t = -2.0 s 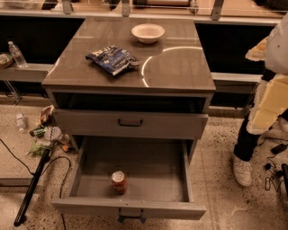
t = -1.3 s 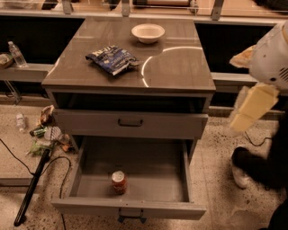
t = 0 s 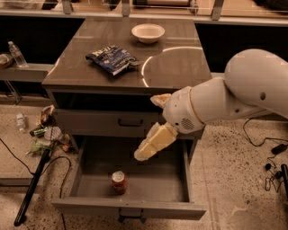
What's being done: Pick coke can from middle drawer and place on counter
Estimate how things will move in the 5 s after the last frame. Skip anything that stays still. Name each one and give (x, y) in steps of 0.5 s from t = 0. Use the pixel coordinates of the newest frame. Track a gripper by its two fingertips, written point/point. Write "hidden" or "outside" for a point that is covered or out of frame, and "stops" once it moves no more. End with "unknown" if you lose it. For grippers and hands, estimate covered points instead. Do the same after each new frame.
red coke can: (119, 182) (119, 182) (119, 182) (119, 182) (119, 182) (119, 182) (119, 182) (119, 181) (118, 179) (127, 173) (138, 168)
robot gripper with yellow fingers: (137, 157)/(152, 99) (124, 166)/(141, 112) (115, 172)/(135, 128) (111, 174)/(134, 137) (109, 181)/(130, 142) (109, 189)/(126, 149) (112, 194)/(127, 155) (110, 187)/(119, 167) (110, 184)/(117, 168) (118, 177)/(128, 161) (127, 170)/(140, 155)

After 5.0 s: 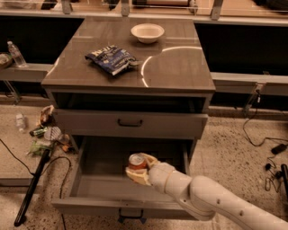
red coke can: (138, 168) (144, 151) (150, 133) (155, 112) (157, 81) (159, 50) (158, 40) (159, 47) (158, 53) (160, 53) (160, 53)
robot gripper with yellow fingers: (127, 170)/(140, 155) (132, 152)/(147, 137) (137, 134)/(154, 119) (141, 112)/(159, 96) (143, 82)/(161, 65) (145, 51)/(162, 34) (145, 41)/(162, 25) (147, 47)/(162, 33) (146, 51)/(161, 39) (142, 59)/(170, 39) (145, 63)/(185, 36)

